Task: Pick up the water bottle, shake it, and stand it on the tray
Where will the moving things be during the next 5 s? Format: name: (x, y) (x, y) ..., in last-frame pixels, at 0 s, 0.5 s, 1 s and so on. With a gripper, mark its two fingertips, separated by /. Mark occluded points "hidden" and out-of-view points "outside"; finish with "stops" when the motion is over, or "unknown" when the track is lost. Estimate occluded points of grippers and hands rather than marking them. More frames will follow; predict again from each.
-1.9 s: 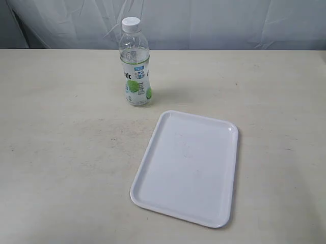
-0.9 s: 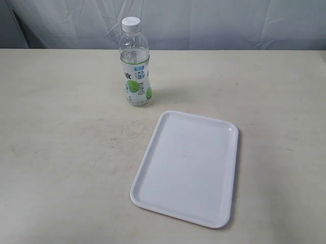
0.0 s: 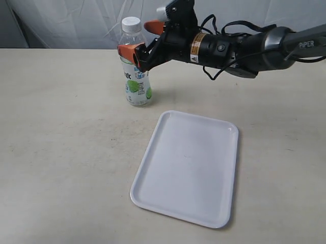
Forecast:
clear water bottle with white cap: (135, 63) (135, 63) (135, 63) (137, 62) (140, 50) (153, 40) (174, 53) (198, 66) (236, 77) (236, 85) (230, 86)
robot's right gripper: (120, 49)/(147, 26) (113, 65)/(140, 44) (113, 68)/(140, 49) (117, 56)/(147, 44) (122, 50)/(144, 46) outside (175, 94)/(203, 82) (176, 109)/(203, 96) (192, 81)/(223, 69) (192, 81)/(224, 70) (180, 81)/(212, 68)

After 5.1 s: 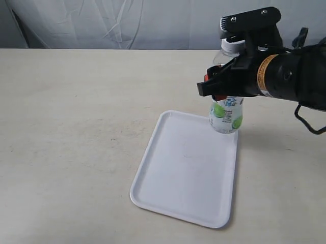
clear water bottle with white cap: (229, 86) (205, 104) (181, 122) (178, 124) (175, 126) (180, 121) stops
robot's right gripper: (203, 80)/(236, 69) (162, 90)/(192, 77) (160, 130)/(185, 115) (154, 133)/(178, 118) (156, 132)/(180, 115) (167, 138)/(196, 119) (164, 125)/(194, 106) (163, 106)/(195, 86) (187, 62)/(222, 43) outside outside

